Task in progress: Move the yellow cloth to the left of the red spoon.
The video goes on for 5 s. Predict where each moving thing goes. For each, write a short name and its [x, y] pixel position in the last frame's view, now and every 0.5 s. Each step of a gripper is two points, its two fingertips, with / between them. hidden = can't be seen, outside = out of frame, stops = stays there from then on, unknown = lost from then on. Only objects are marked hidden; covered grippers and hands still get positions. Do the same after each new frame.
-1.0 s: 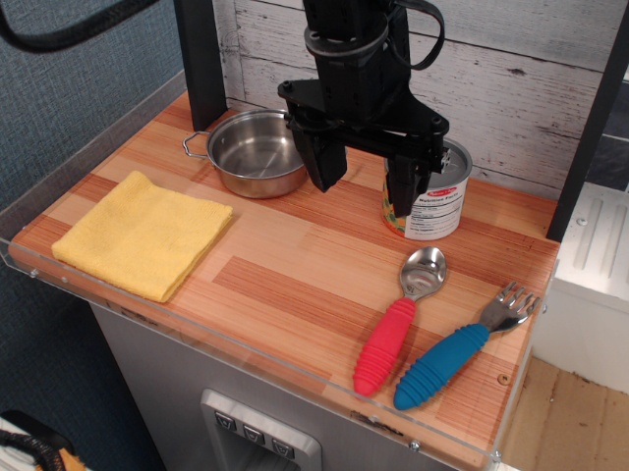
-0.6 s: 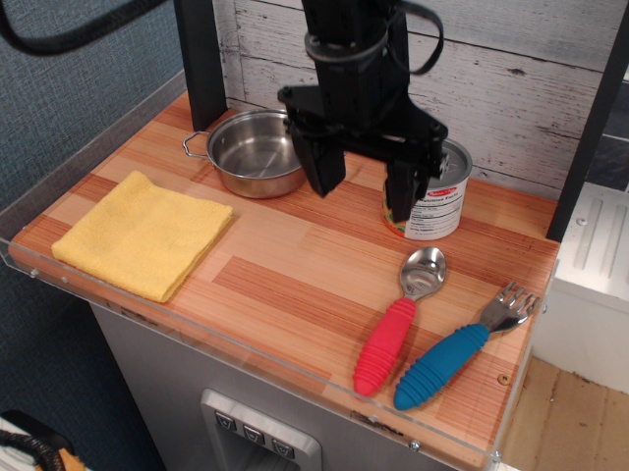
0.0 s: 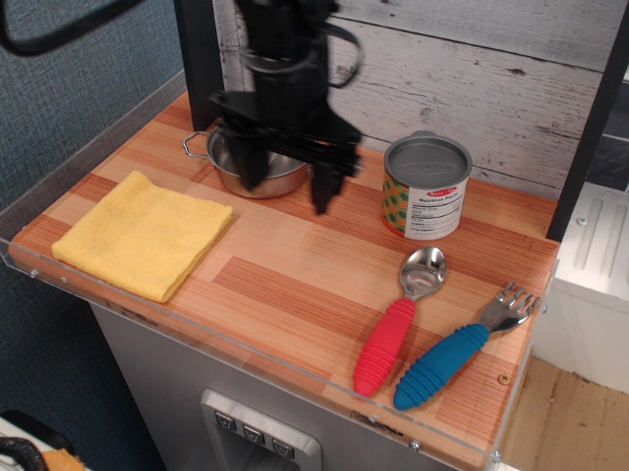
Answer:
yellow cloth: [144, 235] [144, 235] [144, 235] [144, 235] [144, 235] [149, 235] [161, 236] [205, 249] [254, 262] [270, 273] [287, 280]
black robot gripper: [249, 189]/[320, 214] [167, 193]/[229, 218] [87, 220]/[137, 236] [105, 234]/[120, 240] [120, 231]/[130, 235] [140, 236]/[151, 240] [156, 240]/[167, 244] [199, 252]/[211, 256] [247, 263]/[259, 268] [263, 274]/[276, 278] [280, 282]/[293, 286]

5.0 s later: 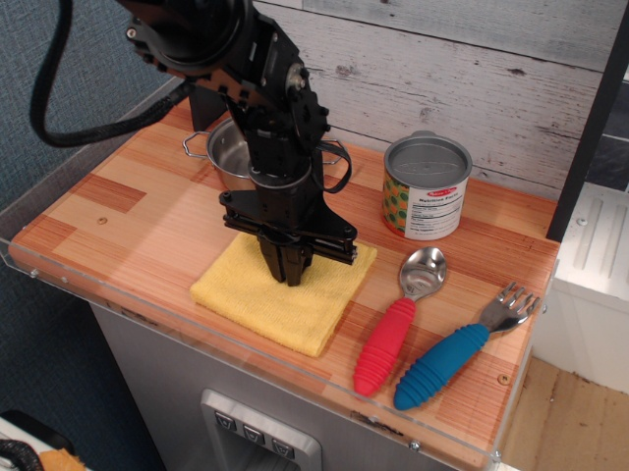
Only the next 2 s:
yellow cloth: [287, 280] [291, 291] stops
black robot gripper: [280, 282]/[293, 286] [276, 286]/[298, 292] [250, 255]/[313, 272] [237, 211]/[308, 226] [244, 165]/[316, 178]

